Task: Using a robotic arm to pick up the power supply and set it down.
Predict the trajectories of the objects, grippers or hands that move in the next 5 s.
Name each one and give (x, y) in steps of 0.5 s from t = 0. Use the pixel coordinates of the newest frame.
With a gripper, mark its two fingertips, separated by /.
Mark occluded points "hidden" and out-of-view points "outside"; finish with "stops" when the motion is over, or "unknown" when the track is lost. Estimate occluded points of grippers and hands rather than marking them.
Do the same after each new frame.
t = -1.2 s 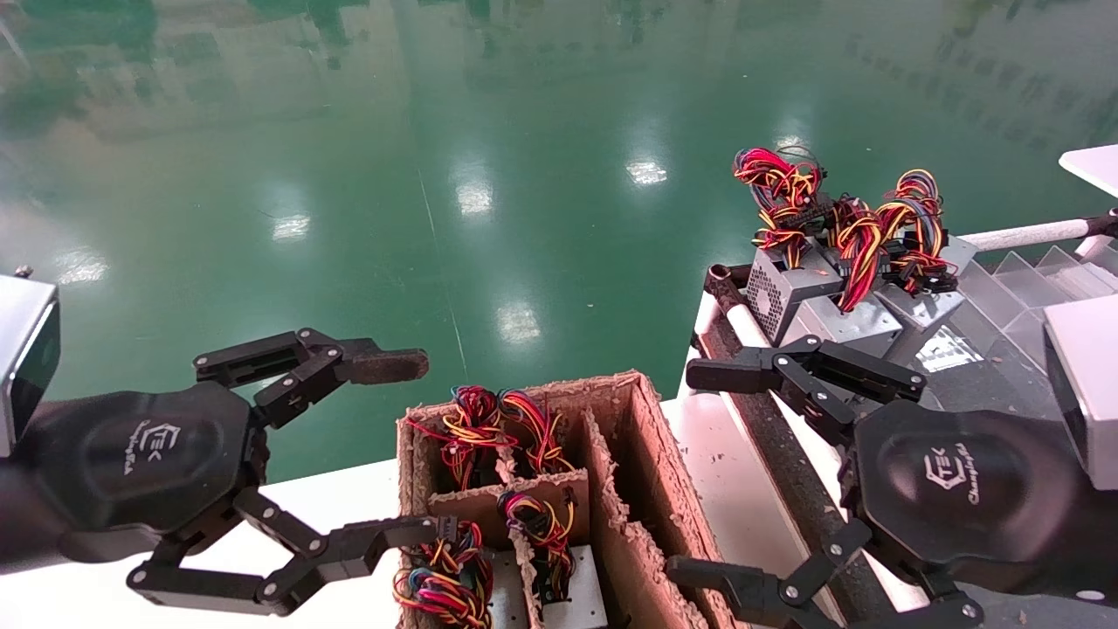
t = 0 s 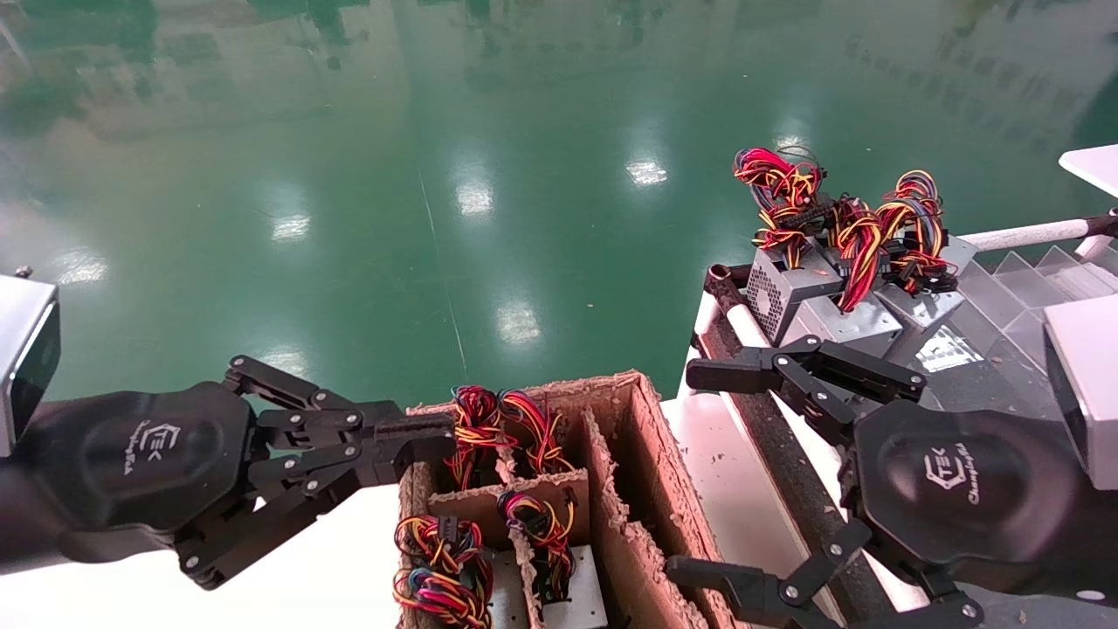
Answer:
grey power supply with bundled cables: (556, 570) (556, 570) (556, 570) (556, 570) (556, 570) (556, 570) (556, 570) (581, 535) (641, 450) (701, 365) (851, 332)
robot's left gripper: (458, 445)/(456, 420) (458, 440)/(456, 424) (456, 465)/(451, 402) (442, 509)/(434, 370) (428, 535)/(420, 355) stops
robot's right gripper: (709, 573)/(712, 420) (709, 573)/(712, 420) (702, 557)/(710, 416) (635, 555)/(654, 456) (551, 567)/(574, 481) (528, 569)/(548, 498) (521, 555)/(533, 518) (524, 527)/(529, 513) (578, 425)/(583, 413) (741, 264)/(746, 252) (943, 212)/(950, 201)

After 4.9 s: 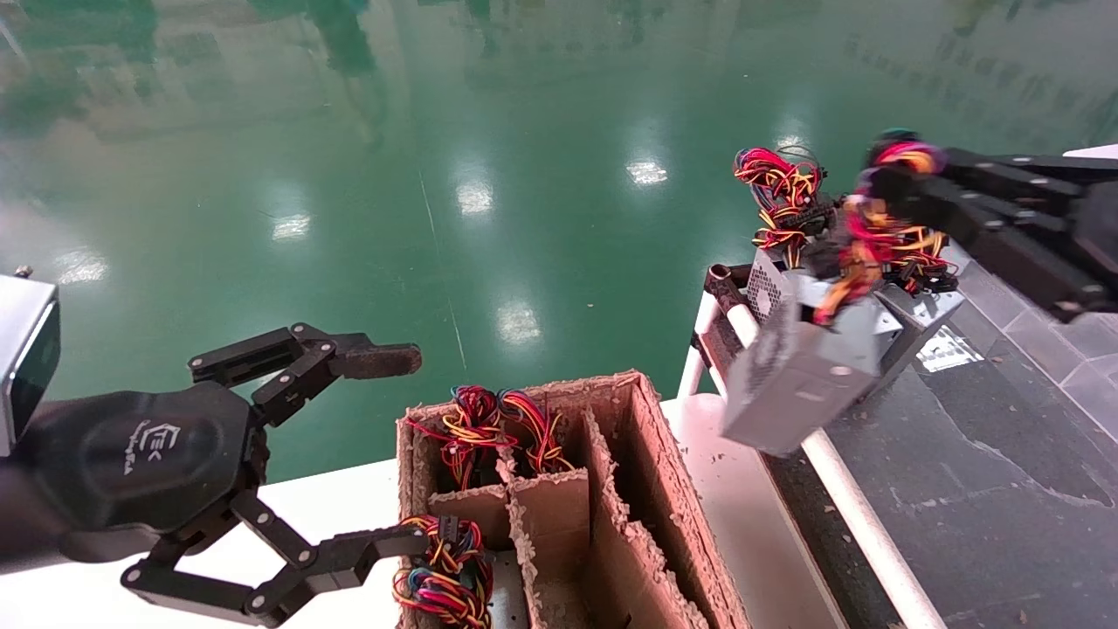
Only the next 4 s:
grey power supply with bundled cables: (819, 327) (976, 353) (931, 383) (885, 375) (876, 381) (869, 385) stops
robot's right gripper: (903, 213)/(910, 202) (1047, 239)/(1055, 229) (989, 270)/(996, 261) (930, 269)/(937, 260) (934, 267)/(946, 252) (925, 269)/(953, 234) (868, 313)/(902, 247) (808, 378)/(834, 286) (746, 480)/(759, 358)

